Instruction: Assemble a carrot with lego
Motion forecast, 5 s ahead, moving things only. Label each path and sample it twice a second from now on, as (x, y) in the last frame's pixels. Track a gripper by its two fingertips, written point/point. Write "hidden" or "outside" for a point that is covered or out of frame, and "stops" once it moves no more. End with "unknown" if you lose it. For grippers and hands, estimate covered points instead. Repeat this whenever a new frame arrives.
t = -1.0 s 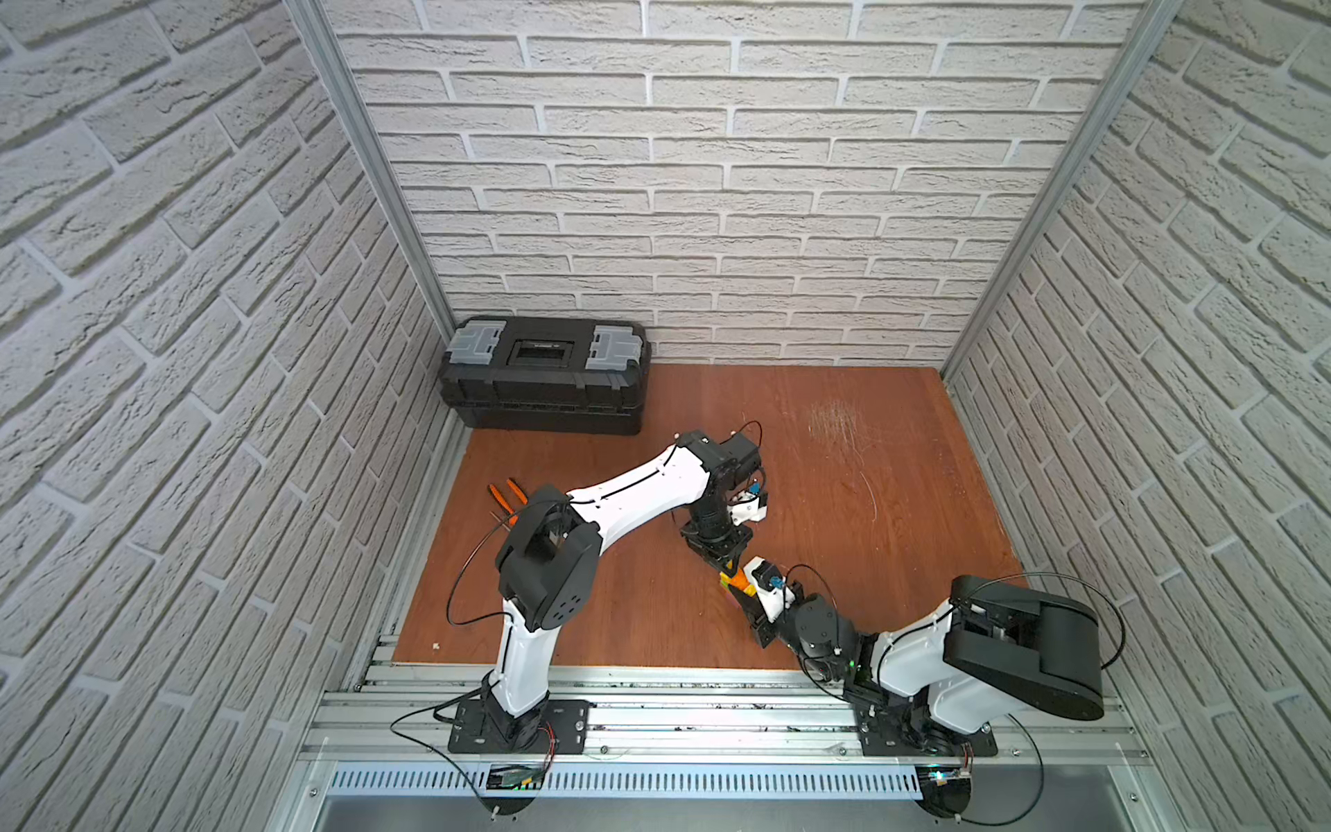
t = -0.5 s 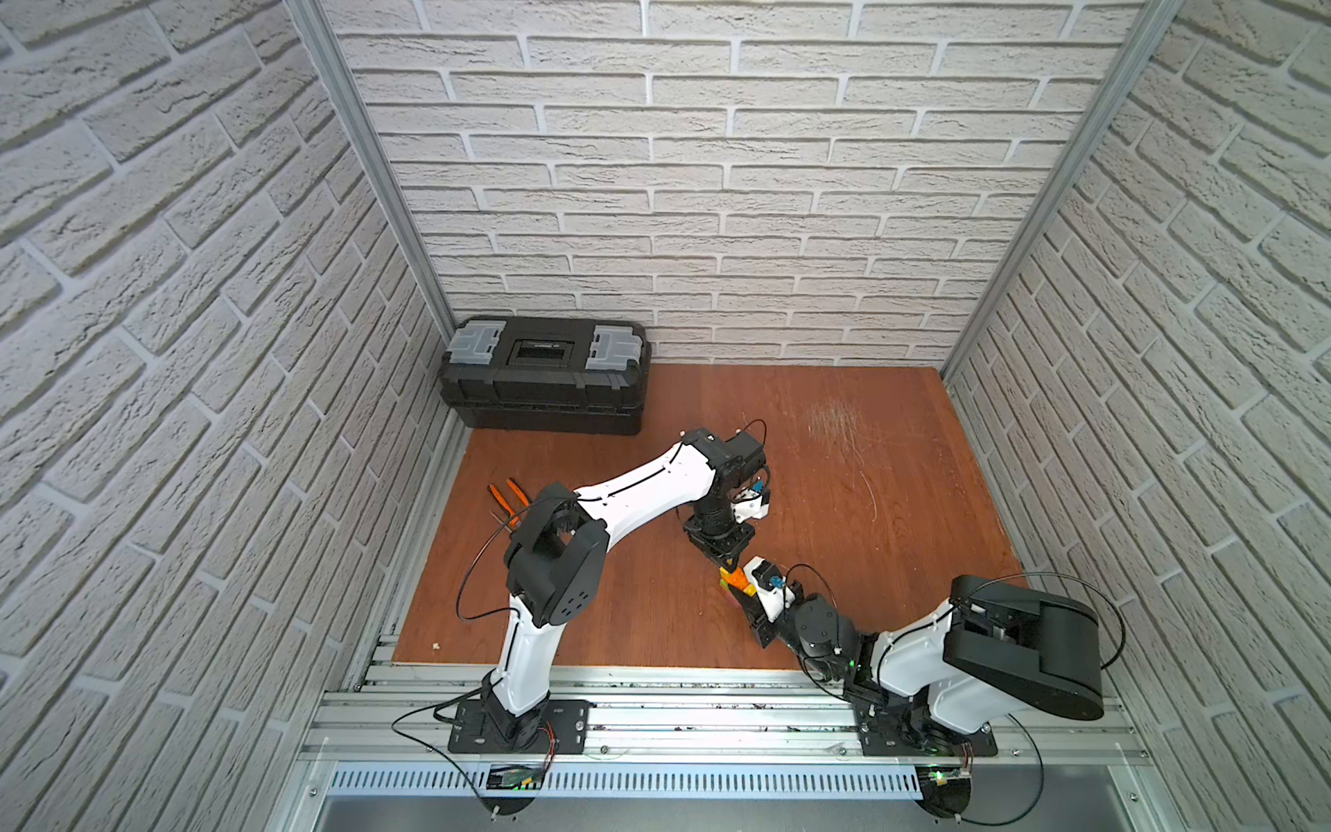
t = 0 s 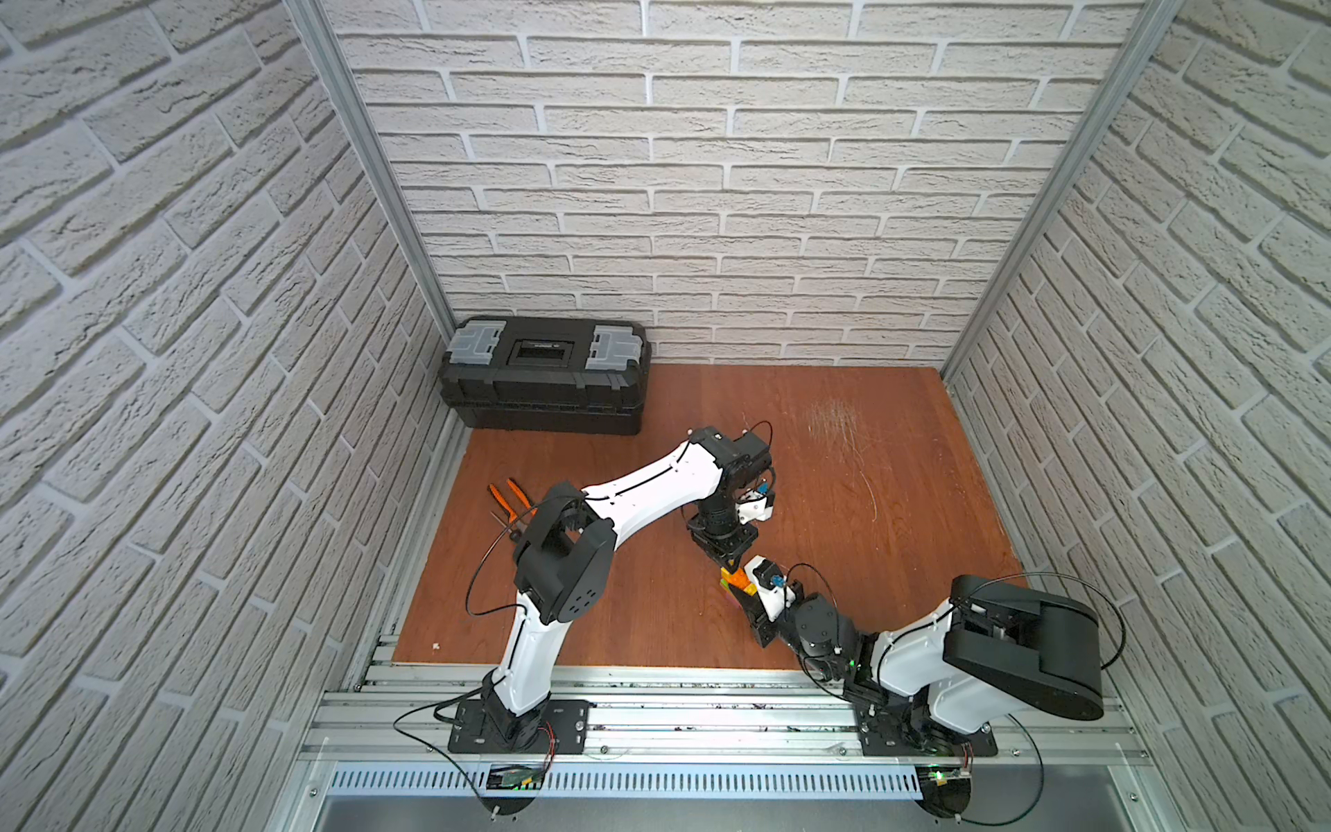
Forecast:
multicolored lego assembly: (736, 580) (736, 580) (736, 580) (736, 580) (737, 579) (740, 576) (740, 571) (748, 548) (747, 533) stops
robot's left gripper: (727, 567)/(734, 572) (728, 567)/(735, 574) (729, 569)/(736, 576) (729, 570)/(736, 577) (712, 555)/(744, 587) (717, 525)/(758, 556) (684, 493)/(731, 509) (663, 500)/(710, 509) (646, 507)/(693, 514) (628, 513)/(676, 517) (570, 491)/(623, 489)
robot's right gripper: (731, 586)/(744, 574) (731, 586)/(743, 574) (731, 586)/(743, 574) (731, 586)/(743, 574) (732, 588)/(744, 576) (732, 585)/(744, 573) (733, 586)/(745, 575) (744, 546)/(757, 539) (747, 527)/(758, 524) (735, 535)/(768, 529) (764, 516)/(805, 506)

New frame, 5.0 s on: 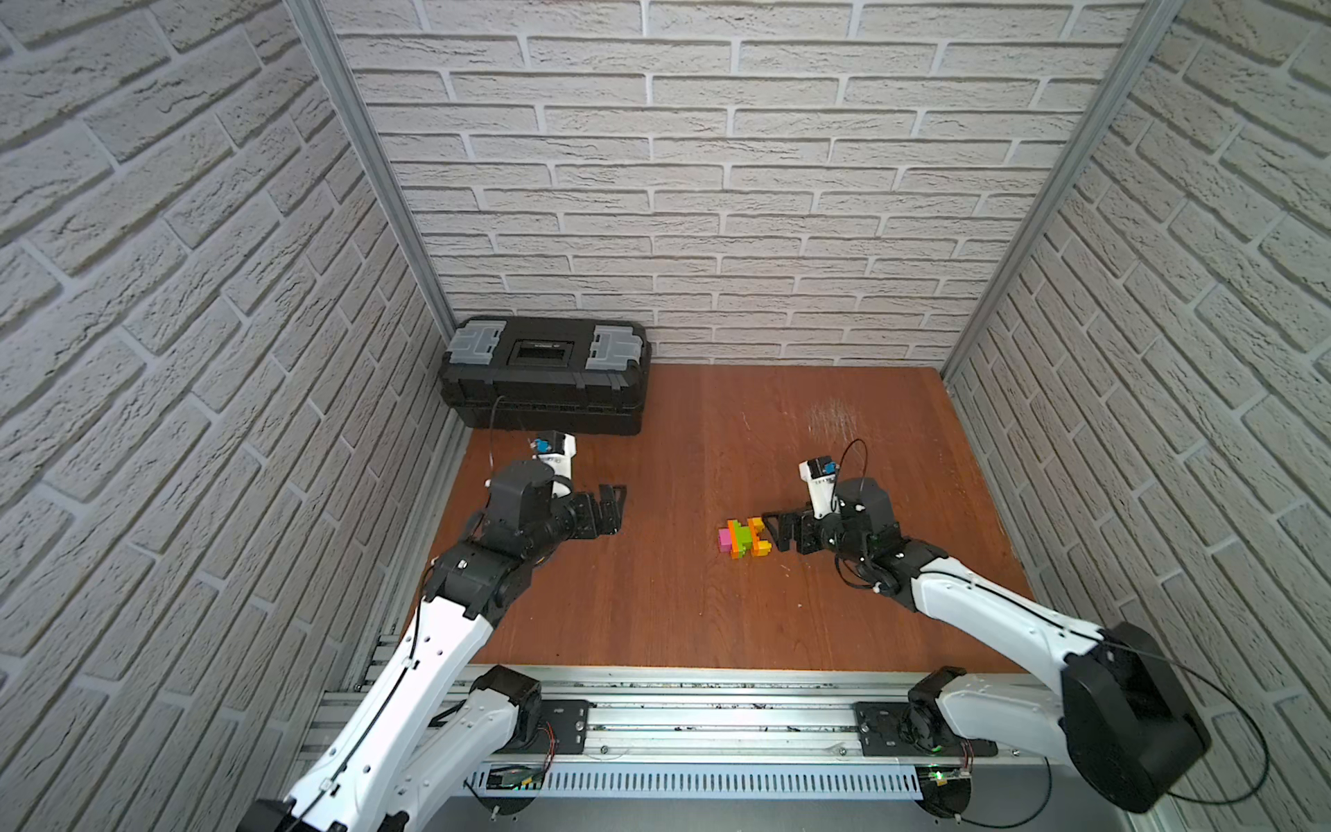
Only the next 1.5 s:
robot's left gripper: (570, 491)/(623, 489) (487, 492)/(542, 480) (471, 501)/(526, 487) (499, 492)/(550, 486)
robot's right gripper: (764, 516)/(805, 506) (848, 473)/(905, 473) (846, 487)/(897, 486) (851, 486)/(900, 487)

